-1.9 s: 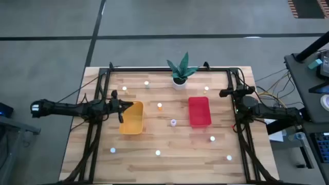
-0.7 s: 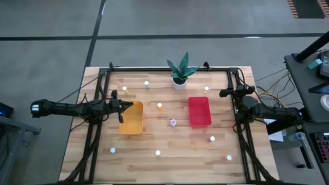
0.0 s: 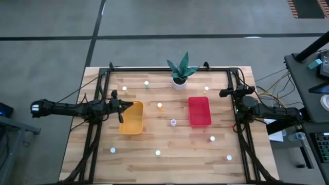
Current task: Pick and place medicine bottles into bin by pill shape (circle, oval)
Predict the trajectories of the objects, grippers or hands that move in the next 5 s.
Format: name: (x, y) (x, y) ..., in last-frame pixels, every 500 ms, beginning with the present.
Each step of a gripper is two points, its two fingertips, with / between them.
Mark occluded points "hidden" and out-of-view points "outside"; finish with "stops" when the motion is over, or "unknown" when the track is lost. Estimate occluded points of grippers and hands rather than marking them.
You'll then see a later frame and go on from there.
robot's left gripper: (133, 104)/(133, 104) (133, 104)/(133, 104) (133, 104)/(133, 104) (133, 104)/(133, 104) (134, 103)/(134, 103) (132, 99)/(132, 99) (125, 93)/(125, 93) (127, 91)/(127, 91) (123, 89)/(123, 89) stops
robot's right gripper: (228, 80)/(234, 79) (228, 80)/(234, 79) (228, 80)/(234, 79) (228, 80)/(234, 79) (228, 80)/(234, 79) (228, 80)/(234, 79) (223, 81)/(227, 81) (216, 82)/(219, 81) (217, 82)/(220, 80) (203, 87)/(205, 84) (185, 97)/(187, 93)

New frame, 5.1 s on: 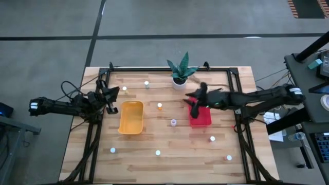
pale lavender medicine bottle: (173, 123) (173, 123) (173, 123) hidden hidden hidden (167, 118) (170, 106) (185, 95) (188, 89) (183, 87)
robot's right gripper: (182, 101)/(184, 96) (176, 112)/(177, 108) (173, 122)/(174, 114) (173, 126)/(173, 117) (172, 125)/(172, 118) (172, 124)/(172, 120) (165, 120)/(165, 114) (178, 102)/(177, 96) (194, 95)/(191, 89) (196, 88)/(192, 83) (209, 85)/(205, 79)

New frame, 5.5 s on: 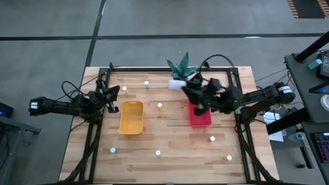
pale lavender medicine bottle: (178, 84) (190, 87) hidden hidden hidden hidden hidden hidden hidden (193, 104) (193, 104)
robot's left gripper: (123, 88)/(123, 88) (123, 88)/(123, 88) (123, 88)/(123, 88) (123, 88)/(123, 88) (123, 88)/(123, 88) (123, 88)/(123, 88) (123, 88)/(123, 88) (123, 88)/(123, 88) (123, 88)/(123, 88) (125, 88)/(125, 88) (132, 91)/(132, 91)
robot's right gripper: (182, 84)/(182, 80) (186, 88)/(190, 85) (196, 99)/(199, 96) (196, 103)/(200, 100) (193, 102)/(196, 99) (194, 103)/(197, 100) (192, 103)/(195, 101) (190, 105)/(194, 101) (190, 103)/(195, 98) (192, 103)/(197, 97) (189, 105)/(191, 97)

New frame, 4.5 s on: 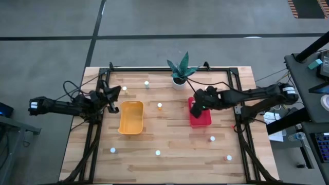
robot's left gripper: (125, 88)/(125, 88) (132, 91)/(132, 91) (142, 91)/(142, 91) (151, 93)/(151, 93) (149, 83)/(149, 83) (146, 78)/(146, 78) (145, 78)/(147, 79) (145, 79)/(149, 81) (144, 80)/(149, 83) stops
robot's right gripper: (192, 103)/(197, 97) (189, 105)/(191, 97) (197, 106)/(198, 98) (200, 105)/(201, 97) stops

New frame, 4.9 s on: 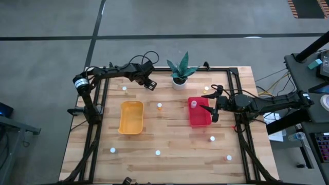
robot's left gripper: (145, 82)/(148, 83) (149, 82)/(151, 84) (148, 93)/(150, 95) (130, 109)/(132, 111) (133, 109)/(134, 112) (136, 107)/(137, 110) stops

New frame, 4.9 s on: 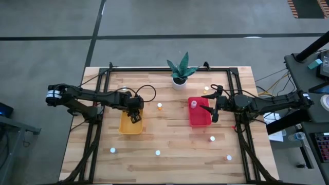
robot's left gripper: (136, 106)/(138, 110) (136, 105)/(138, 109) (142, 100)/(144, 105) (141, 94)/(142, 99) (135, 79)/(137, 80) (123, 84)/(126, 85) (121, 84)/(127, 87) (122, 86)/(127, 89) (124, 87)/(126, 89) (123, 85)/(126, 86) (127, 84)/(129, 86)
robot's right gripper: (199, 105)/(201, 97) (199, 105)/(201, 97) (198, 105)/(200, 98) (197, 104)/(199, 97) (200, 93)/(204, 86) (201, 91)/(205, 84) (201, 91)/(205, 84) (201, 92)/(205, 85) (201, 92)/(205, 85) stops

